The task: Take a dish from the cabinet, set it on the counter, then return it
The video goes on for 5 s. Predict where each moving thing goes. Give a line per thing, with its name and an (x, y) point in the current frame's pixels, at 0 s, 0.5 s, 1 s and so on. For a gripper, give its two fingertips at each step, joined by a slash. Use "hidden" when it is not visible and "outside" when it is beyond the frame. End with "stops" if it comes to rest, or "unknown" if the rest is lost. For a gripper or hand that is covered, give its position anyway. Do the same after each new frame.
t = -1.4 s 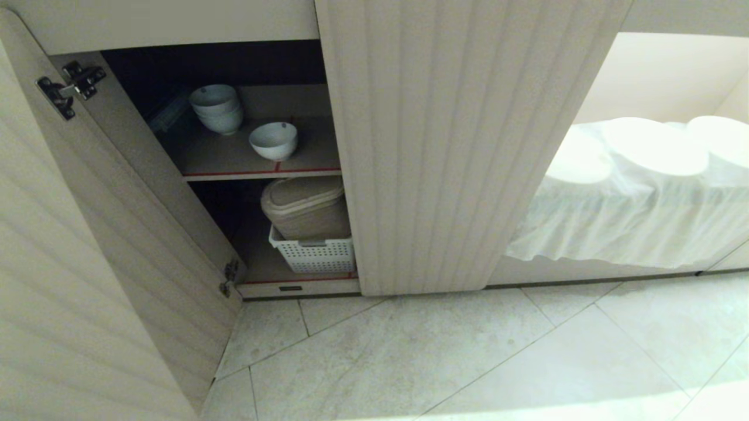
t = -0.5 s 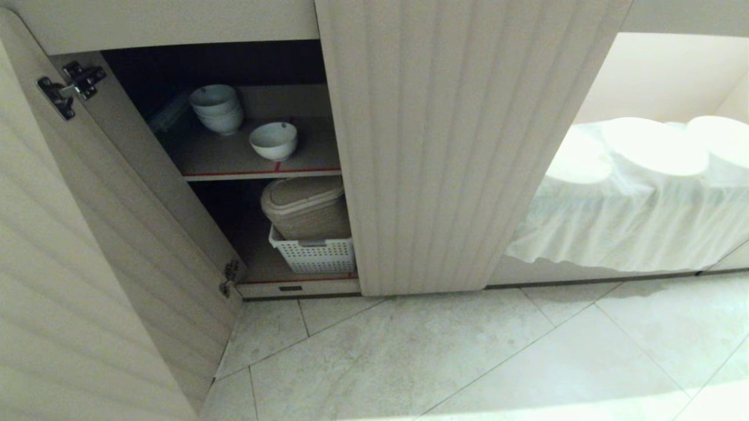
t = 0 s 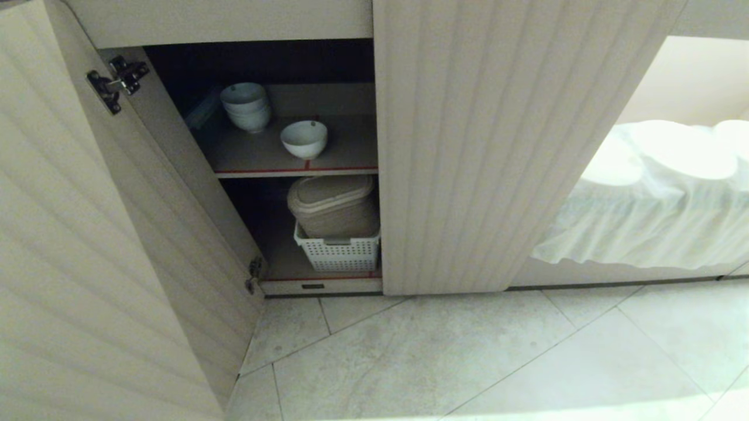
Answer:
beige ribbed cabinet door: (105, 242) (115, 238) (124, 233) (133, 229) stops

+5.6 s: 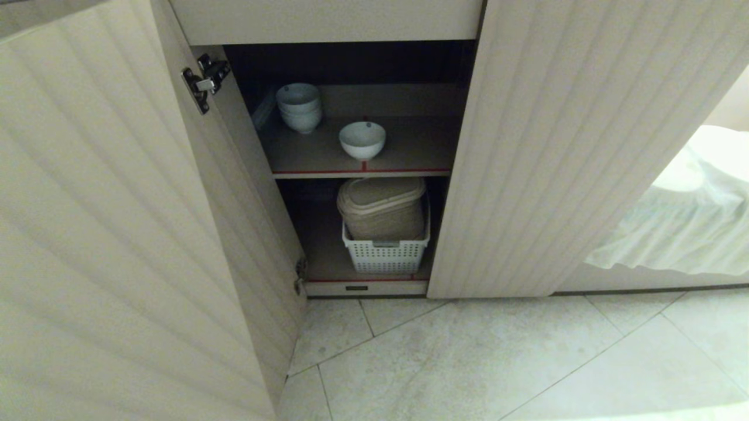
beige ribbed cabinet door: (133, 229) (133, 229) (133, 229) (134, 230) (136, 232) (140, 235) (147, 231) (161, 224) (177, 217) (193, 210) (240, 210)
robot's left gripper: outside outside outside outside outside (35, 320)/(35, 321) (108, 332)/(108, 334) (139, 330)/(140, 332) (188, 316)/(190, 318) (228, 311)/(230, 313) (259, 280)/(261, 281)

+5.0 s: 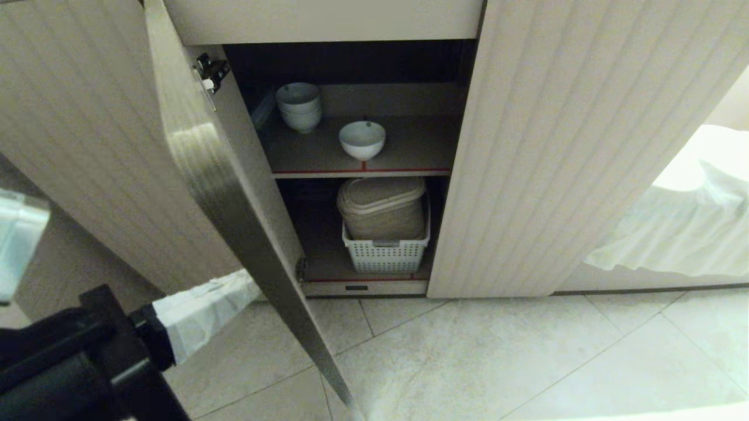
beige ribbed cabinet door: (240, 210) (311, 175) (345, 151) (346, 139) (343, 135) (339, 133) stops
robot's left gripper: (259, 280)/(261, 281) (304, 200)/(306, 200) (370, 139)/(373, 139) (426, 95)/(428, 94) (427, 103)/(429, 103) (421, 101)/(423, 101) (386, 65)/(388, 65) (279, 57)/(281, 57) (166, 110)/(168, 110) (46, 199)/(50, 200) outside

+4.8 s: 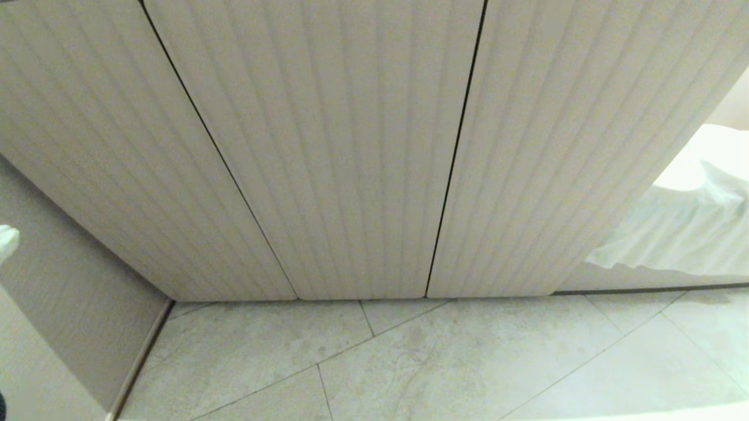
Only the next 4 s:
robot's left gripper: (1, 234)/(4, 235) outside outside outside stops

